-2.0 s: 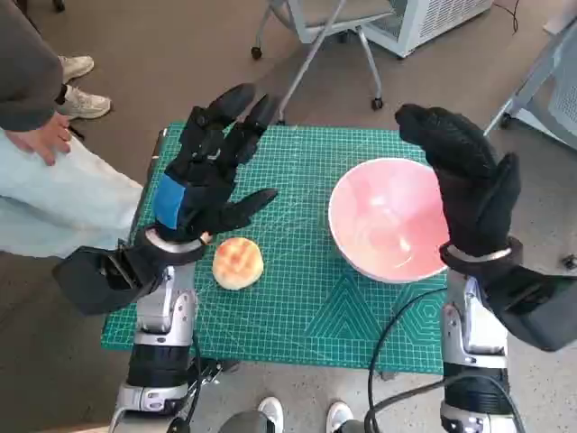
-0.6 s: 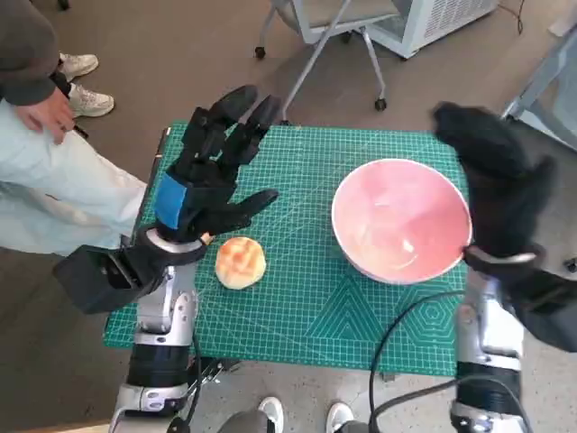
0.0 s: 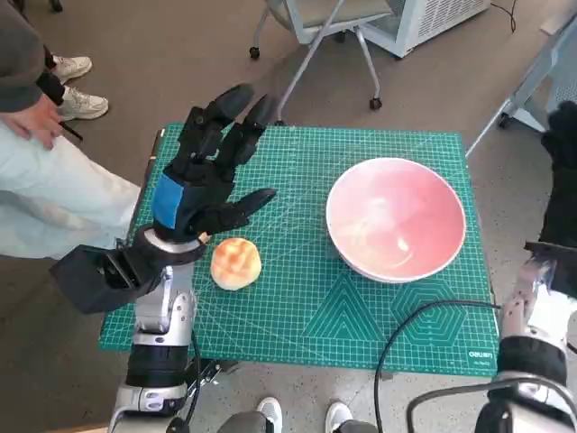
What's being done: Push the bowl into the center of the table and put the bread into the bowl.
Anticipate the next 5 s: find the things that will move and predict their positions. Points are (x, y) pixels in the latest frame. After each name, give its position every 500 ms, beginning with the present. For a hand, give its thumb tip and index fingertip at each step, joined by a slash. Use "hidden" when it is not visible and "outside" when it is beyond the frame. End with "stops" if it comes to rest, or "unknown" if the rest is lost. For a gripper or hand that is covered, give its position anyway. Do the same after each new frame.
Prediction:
pink bowl: (397, 220) (397, 220) (397, 220) (387, 214) (356, 213) (336, 214) (330, 214) stops
hand on the left: (273, 191)/(272, 97) (270, 188)/(265, 94) (264, 188)/(259, 93) (252, 189)/(244, 92) (240, 198)/(228, 102) (234, 201)/(223, 106) (237, 202)/(225, 108) (239, 202)/(226, 108) (252, 197)/(242, 103) (277, 194)/(272, 96) (295, 200)/(298, 97)
hand on the right: (575, 149)/(563, 105) (575, 176)/(551, 155) (542, 186)/(500, 171) (506, 178)/(466, 166) (477, 167)/(436, 156) (458, 155)/(417, 146) (451, 155)/(408, 146) (476, 133)/(432, 122) (492, 132)/(433, 103) (476, 158)/(396, 120) (465, 157)/(377, 120)

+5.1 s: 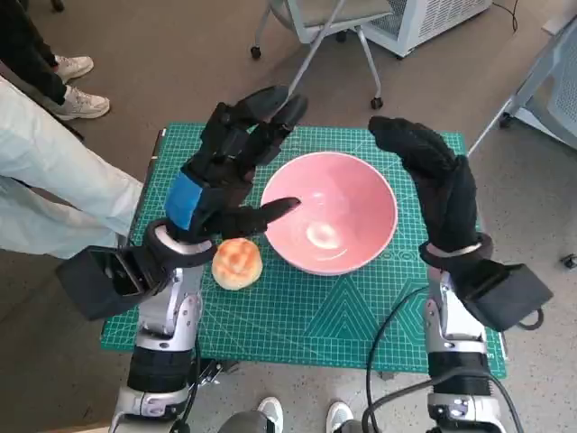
long ridged bread: hidden hidden hidden (187, 236) (187, 236) (187, 236) (187, 236) (188, 235) (188, 220) (188, 228) (192, 196)
hand on the left: (298, 201)/(303, 97) (249, 199)/(246, 102) (200, 196)/(190, 106) (173, 203)/(161, 121) (179, 224)/(172, 152) (183, 242)/(186, 181) (188, 253)/(192, 194) (200, 253)/(197, 200) (203, 237)/(193, 188) (201, 242)/(202, 200) (203, 219)/(207, 169)

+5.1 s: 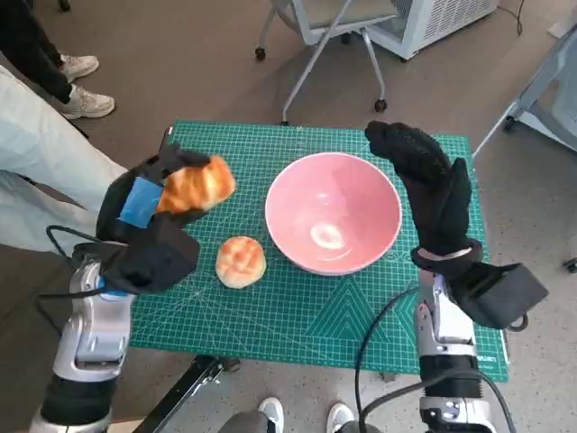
long ridged bread: (193, 188) (250, 174) (320, 179) (343, 197) (328, 216) (320, 230) (321, 234) (321, 235) (321, 235) (325, 231) (325, 230)
hand on the left: (204, 213)/(208, 161) (257, 205)/(271, 147) (314, 206)/(345, 153) (336, 221)/(371, 177) (328, 233)/(365, 183) (302, 244)/(340, 184) (251, 253)/(283, 176) (227, 269)/(257, 189) (221, 290)/(250, 216) (238, 300)/(265, 227) (243, 292)/(262, 232)
hand on the right: (460, 160)/(371, 124) (460, 162)/(372, 126) (464, 164)/(374, 127) (474, 166)/(383, 128) stops

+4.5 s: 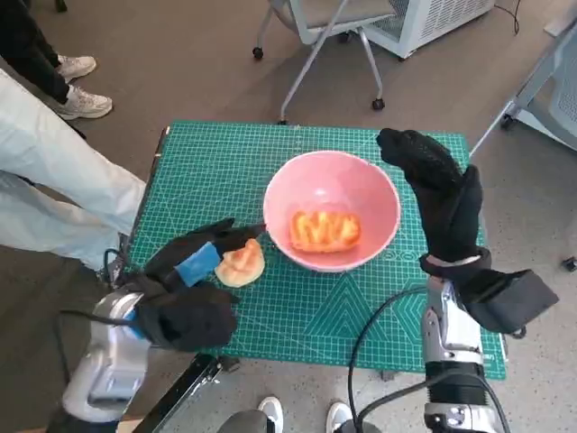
round bread bun: (238, 263) (237, 263) (234, 262) (231, 249) (250, 215) (307, 188) (339, 182) (340, 189) (332, 198) stops
hand on the left: (238, 300)/(265, 227) (243, 292)/(262, 232) (240, 286)/(260, 239) (232, 274)/(258, 229) (252, 243)/(278, 192) (303, 214)/(338, 168) (334, 205)/(370, 165) (336, 210)/(371, 167) (330, 217)/(366, 167) (319, 189)/(334, 97) (290, 167)/(291, 48)
hand on the right: (472, 166)/(383, 132) (475, 167)/(385, 132) (476, 167)/(386, 132) (475, 165)/(385, 132) (470, 163)/(383, 132) (470, 162)/(382, 131) (477, 164)/(387, 130) (487, 166)/(395, 129) (497, 168)/(403, 127) (514, 163)/(413, 118) (530, 150)/(420, 100)

